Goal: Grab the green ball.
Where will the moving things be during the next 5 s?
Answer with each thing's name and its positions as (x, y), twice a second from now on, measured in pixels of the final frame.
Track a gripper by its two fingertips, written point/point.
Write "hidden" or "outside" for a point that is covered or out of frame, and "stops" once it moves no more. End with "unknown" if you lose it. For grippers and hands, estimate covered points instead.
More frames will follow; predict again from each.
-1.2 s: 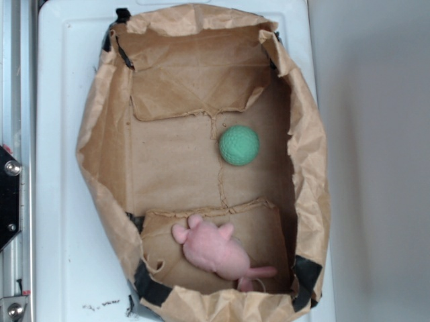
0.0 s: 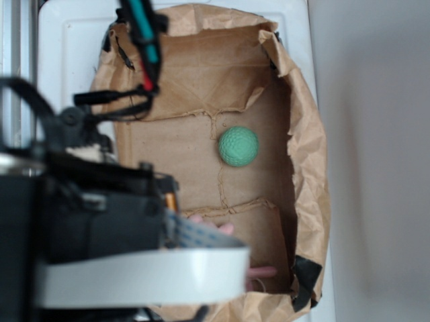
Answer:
black robot gripper: (101, 302)/(111, 195) (159, 252)/(163, 143) (202, 234)/(205, 129) (226, 227)/(229, 128) (234, 214)/(236, 121) (236, 201)/(239, 112) (237, 194)/(240, 106) (237, 190)/(241, 106) (237, 188)/(240, 107) (235, 192)/(239, 111) (240, 191)/(243, 111)

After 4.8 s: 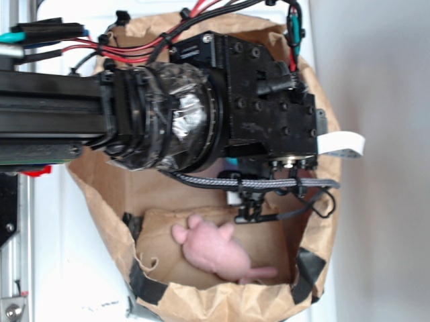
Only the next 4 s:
green dimpled ball: (239, 146) hidden hidden hidden hidden hidden (199, 150) (204, 149) (196, 154)
black robot gripper: (236, 195)/(239, 113) (245, 184)/(249, 108) (235, 165)/(242, 127) (226, 166)/(233, 127) (217, 167)/(225, 127) (200, 169)/(207, 127) (198, 173)/(202, 127) (203, 174)/(206, 123) (194, 180)/(198, 127)

